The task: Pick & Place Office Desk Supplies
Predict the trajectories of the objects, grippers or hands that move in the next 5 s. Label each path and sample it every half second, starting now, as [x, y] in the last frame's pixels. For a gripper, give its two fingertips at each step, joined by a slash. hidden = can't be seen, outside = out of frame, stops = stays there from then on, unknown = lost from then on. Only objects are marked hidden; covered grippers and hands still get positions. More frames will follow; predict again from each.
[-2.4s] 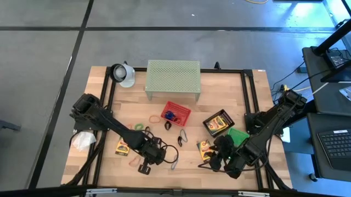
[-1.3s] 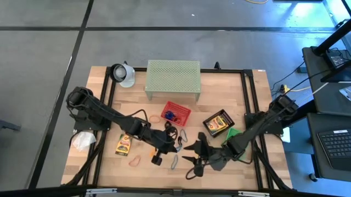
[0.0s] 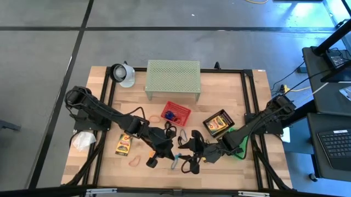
blue hair tie: [177, 156] [177, 156] [181, 154] [200, 146] [223, 147] [227, 149] hidden hidden hidden hidden hidden
robot's left gripper: [174, 160]/[174, 160] [174, 160]/[174, 160] [174, 150]/[173, 154] [156, 141]/[155, 145] [152, 143]/[151, 146] [145, 147]/[144, 150] [144, 148]/[143, 152] [143, 149]/[142, 153] [144, 148]/[143, 152] [146, 143]/[146, 147] [148, 131]/[149, 136]
robot's right gripper: [177, 156]/[178, 148] [178, 153]/[178, 152] [178, 152]/[178, 152] [200, 140]/[200, 140] [229, 145]/[229, 145] [238, 145]/[238, 145] [236, 144]/[238, 143] [236, 146]/[242, 142] [235, 147]/[240, 144] [231, 142]/[236, 139] [210, 142]/[214, 137]

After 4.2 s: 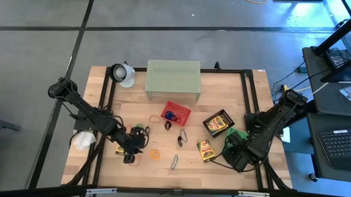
green hair tie: [139, 127] hidden hidden hidden hidden hidden hidden hidden hidden [168, 113] [174, 112]
robot's left gripper: [143, 149]/[142, 153] [148, 136]/[148, 139] [146, 129]/[147, 133] [136, 124]/[138, 128] [137, 124]/[138, 129] [138, 124]/[139, 129] [138, 127]/[138, 127] [138, 122]/[138, 122] [148, 117]/[148, 117] [168, 109]/[169, 109] [173, 111]/[173, 111]
robot's right gripper: [233, 149]/[237, 146] [221, 142]/[226, 139] [207, 136]/[211, 131] [204, 131]/[208, 126] [204, 130]/[208, 125] [204, 131]/[207, 127] [202, 134]/[205, 129] stops

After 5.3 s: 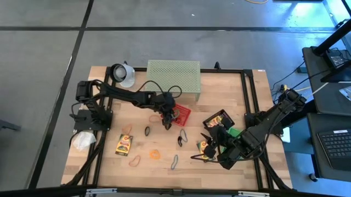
green hair tie: [175, 113] [176, 116] [178, 119] stops
robot's left gripper: [174, 113]/[174, 113] [173, 114]/[173, 114] [173, 114]/[173, 115] [173, 114]/[174, 119] [153, 124]/[152, 128] [147, 126]/[148, 129] [130, 142]/[130, 147] [121, 154]/[121, 158] [123, 154]/[124, 158] [124, 152]/[125, 155] [125, 152]/[125, 152]
robot's right gripper: [201, 133]/[204, 128] [201, 133]/[204, 128] [201, 134]/[204, 129] [201, 134]/[204, 129] [202, 136]/[205, 131] [201, 137]/[203, 132] [201, 138]/[204, 132] [200, 136]/[203, 130] [198, 134]/[201, 128] [195, 135]/[197, 129] [194, 135]/[197, 129]

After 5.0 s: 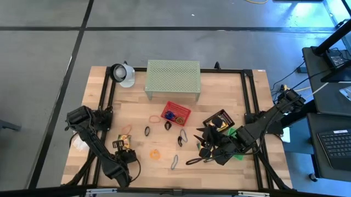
yellow crayon box: [124, 144] [131, 145] [137, 146] [144, 142] [151, 138] [157, 136] [161, 136] [163, 137] [163, 137] [170, 131] [192, 119]
robot's left gripper: [125, 152]/[125, 152] [127, 148]/[127, 148] [131, 147]/[131, 147] [137, 143]/[137, 143] [143, 139]/[143, 139] [148, 137]/[148, 137] [155, 135]/[155, 135] [157, 137]/[157, 137] [156, 138]/[156, 138] [146, 135]/[146, 137] [147, 130]/[148, 133]
robot's right gripper: [194, 135]/[197, 129] [194, 135]/[196, 130] [190, 139]/[192, 133] [169, 145]/[170, 136] [160, 145]/[161, 137] [158, 142]/[158, 133] [157, 141]/[158, 133] [157, 139]/[158, 135] [157, 139]/[158, 138] [161, 135]/[161, 134] [190, 120]/[191, 119]

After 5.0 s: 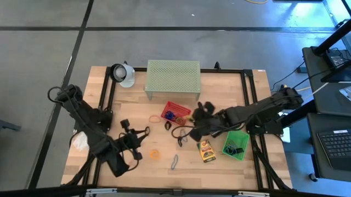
yellow crayon box: [192, 119] hidden hidden hidden hidden [217, 123] [217, 124] [216, 124] hidden [215, 125] [215, 125]
robot's left gripper: [147, 130]/[148, 133] [167, 142]/[167, 144] [169, 144]/[168, 146] [170, 142]/[170, 144] [170, 143]/[169, 144] [170, 143]/[169, 144] [170, 143]/[169, 144] [170, 143]/[169, 144] [169, 145]/[168, 146] [169, 144]/[168, 146] [159, 144]/[158, 145]
robot's right gripper: [190, 120]/[191, 119] [211, 117]/[212, 116] [217, 119]/[218, 118] [216, 123]/[216, 121] [212, 126]/[212, 125] [210, 124]/[210, 123] [211, 128]/[211, 124] [208, 131]/[208, 125] [204, 134]/[205, 127] [207, 157]/[207, 151] [206, 166]/[206, 163]

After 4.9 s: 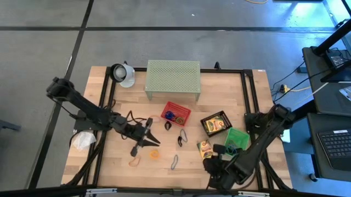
yellow crayon box: [206, 151] [206, 151] [206, 151] [206, 151] [206, 151] [207, 151] [208, 150] [206, 150] [201, 143] [201, 132] [210, 125]
robot's left gripper: [160, 144]/[159, 146] [159, 143]/[158, 144] [159, 143]/[158, 145] [159, 143]/[158, 145] [159, 143]/[158, 145] [158, 144]/[157, 146] [158, 144]/[157, 146] [158, 144]/[157, 146] [158, 144]/[157, 146] [158, 144]/[157, 145] [153, 144]/[152, 145]
robot's right gripper: [206, 165]/[207, 162] [206, 166]/[206, 164] [207, 165]/[207, 163] [206, 163]/[206, 161] [205, 162]/[206, 159] [205, 160]/[205, 159] [205, 159]/[205, 159] [204, 156]/[204, 156] [202, 145]/[202, 145] [199, 132]/[199, 132] [218, 119]/[218, 119]

